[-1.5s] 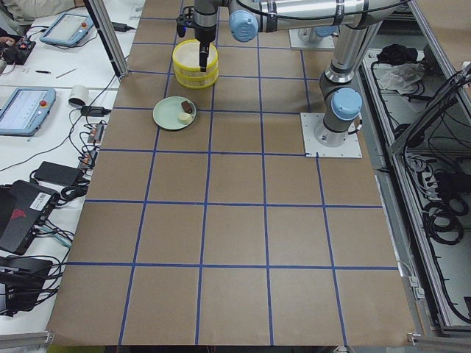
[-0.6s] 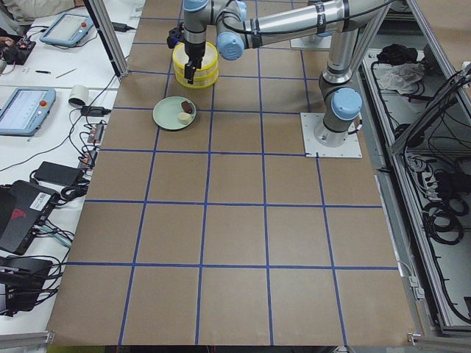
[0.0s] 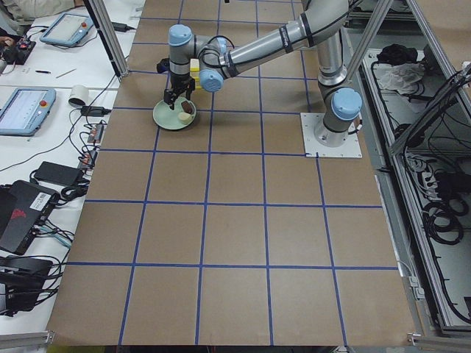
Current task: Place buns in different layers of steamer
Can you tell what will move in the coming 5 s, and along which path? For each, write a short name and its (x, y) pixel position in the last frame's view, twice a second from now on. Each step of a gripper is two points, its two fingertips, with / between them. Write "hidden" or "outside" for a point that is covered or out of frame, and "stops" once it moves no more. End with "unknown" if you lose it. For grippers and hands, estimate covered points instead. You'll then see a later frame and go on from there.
white bun: (185, 118) (185, 118) (185, 118) (185, 118) (184, 117) (180, 109) (178, 91) (182, 81) (188, 75) (194, 69) (196, 68)
yellow steamer layer: (196, 58) (196, 58) (196, 58) (196, 58) (196, 58) (196, 52) (199, 38) (200, 30) (200, 25) (201, 19) (199, 24)
left gripper: (171, 109)/(188, 99) (174, 113)/(189, 105) (176, 118)/(190, 111) (178, 122)/(191, 116) (179, 119)/(189, 114) (178, 110)/(184, 106) (179, 92)/(181, 86) (182, 81)/(185, 75) (186, 73)/(192, 68) (190, 65)/(199, 60) (182, 71)/(195, 65)
right gripper: outside outside outside (198, 42)/(198, 37) (198, 42)/(198, 39) (199, 38)/(199, 35) (200, 24)/(200, 21) (201, 16)/(201, 13) (202, 11)/(202, 8) (203, 6)/(203, 3) (202, 10)/(202, 8)

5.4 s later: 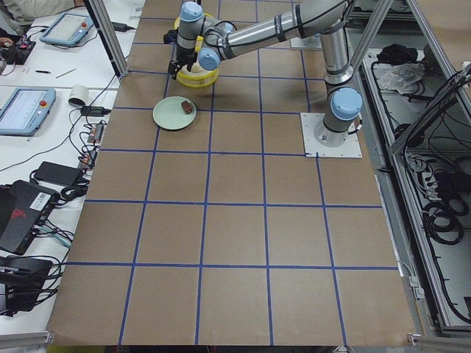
brown bun: (187, 107) (187, 107) (187, 107) (187, 107) (187, 107) (187, 106) (186, 106) (185, 103) (183, 99) (182, 94) (183, 93)
yellow steamer layer: (197, 30) (194, 46) (194, 50) (194, 53) (195, 54) stops
left gripper: (174, 79)/(190, 71) (167, 102)/(186, 94) (176, 107)/(194, 97) (181, 110)/(198, 99) (180, 111)/(194, 102) (180, 110)/(191, 104) (183, 109)/(190, 104) (182, 105)/(188, 101) (181, 100)/(187, 96) (180, 96)/(185, 91) (180, 94)/(185, 90)
right gripper: (200, 16)/(200, 13) (198, 32)/(198, 30) (199, 37)/(199, 34) (200, 40)/(200, 37) stops

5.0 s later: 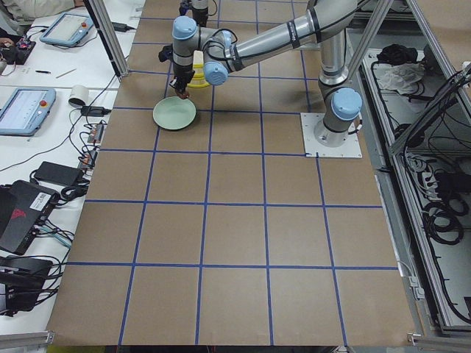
brown bun: (183, 93) (183, 88) (183, 83) (184, 77) (187, 67) (191, 56) (193, 49) (193, 53) (192, 58) stops
left gripper: (180, 94)/(185, 90) (181, 89)/(185, 84) (181, 84)/(185, 79) (181, 79)/(186, 73) (185, 69)/(189, 63) (189, 58)/(192, 53) (192, 51)/(195, 45) (189, 59)/(193, 51) (186, 66)/(191, 56) (186, 70)/(192, 59) (199, 64)/(203, 54)

